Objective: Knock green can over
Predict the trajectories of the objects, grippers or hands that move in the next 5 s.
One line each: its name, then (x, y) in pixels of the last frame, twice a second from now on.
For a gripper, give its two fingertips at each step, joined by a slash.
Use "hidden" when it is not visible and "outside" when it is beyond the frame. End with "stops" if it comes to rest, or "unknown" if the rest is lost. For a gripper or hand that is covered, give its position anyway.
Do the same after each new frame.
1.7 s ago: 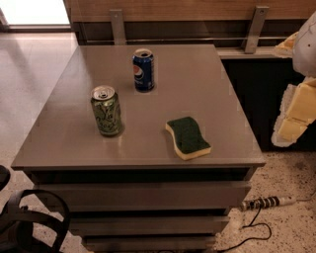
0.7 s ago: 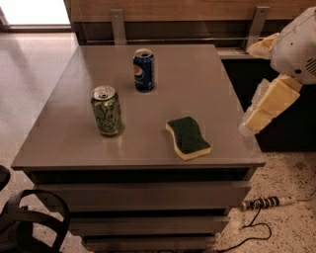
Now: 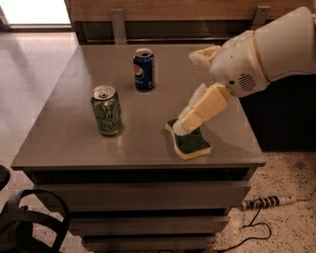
robot gripper: (178, 130)/(191, 57) (159, 129)/(175, 59) (141, 128)/(160, 61) (127, 127)/(149, 64) (121, 126)/(145, 67) (116, 125)/(141, 70) (110, 128)/(138, 74) (105, 133)/(135, 78) (98, 130)/(122, 84) (98, 118)/(114, 90) (97, 114)/(110, 92)

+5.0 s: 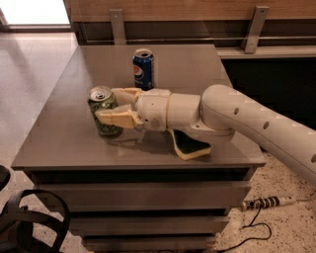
green soda can: (105, 112) (104, 112) (108, 105) (112, 97) (115, 90) (117, 89) (115, 98) (112, 108) (105, 119) (101, 123) (100, 124)
robot gripper: (97, 114)/(110, 92) (96, 115)/(109, 93) (99, 108)/(112, 86) (103, 99)/(114, 78) (105, 94)/(114, 72) (105, 93)/(113, 71) (102, 103)/(108, 79) (98, 114)/(104, 89) (91, 128)/(97, 103) (89, 133)/(95, 108) (89, 134)/(95, 110)

